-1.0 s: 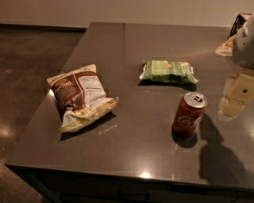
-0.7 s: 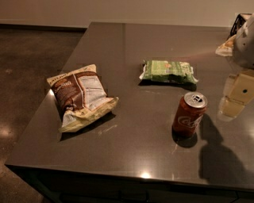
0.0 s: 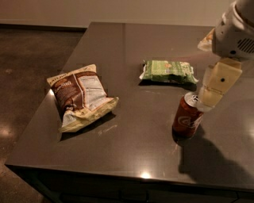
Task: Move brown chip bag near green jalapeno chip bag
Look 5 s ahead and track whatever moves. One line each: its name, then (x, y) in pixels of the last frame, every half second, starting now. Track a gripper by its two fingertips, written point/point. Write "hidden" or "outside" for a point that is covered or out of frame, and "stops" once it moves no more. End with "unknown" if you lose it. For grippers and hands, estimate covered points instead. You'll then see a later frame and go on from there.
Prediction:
brown chip bag: (81, 98) (81, 98) (81, 98) (81, 98) (81, 98) (81, 97) (81, 96) (88, 86) (106, 73) (122, 69) (138, 64)
green jalapeno chip bag: (169, 73) (169, 73) (169, 73) (169, 73) (169, 73) (169, 73) (169, 73) (169, 73) (169, 73) (172, 72) (175, 71)
robot gripper: (203, 109)/(199, 47) (169, 105)/(173, 45) (130, 107)/(142, 46) (105, 117)/(119, 57) (89, 126)/(103, 66) (86, 126)/(96, 77) (86, 119)/(93, 89) (93, 104)/(96, 93) (109, 84)/(111, 77) (125, 78)/(127, 72) (142, 72)/(143, 67)

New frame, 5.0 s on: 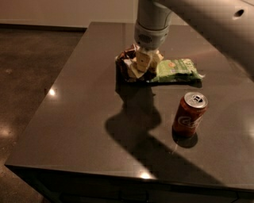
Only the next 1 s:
brown chip bag: (138, 64) (143, 66) (142, 67)
green jalapeno chip bag: (175, 71) (182, 71) (183, 71)
robot gripper: (142, 72)/(143, 67) (147, 75)/(148, 69) (146, 78)/(147, 72)

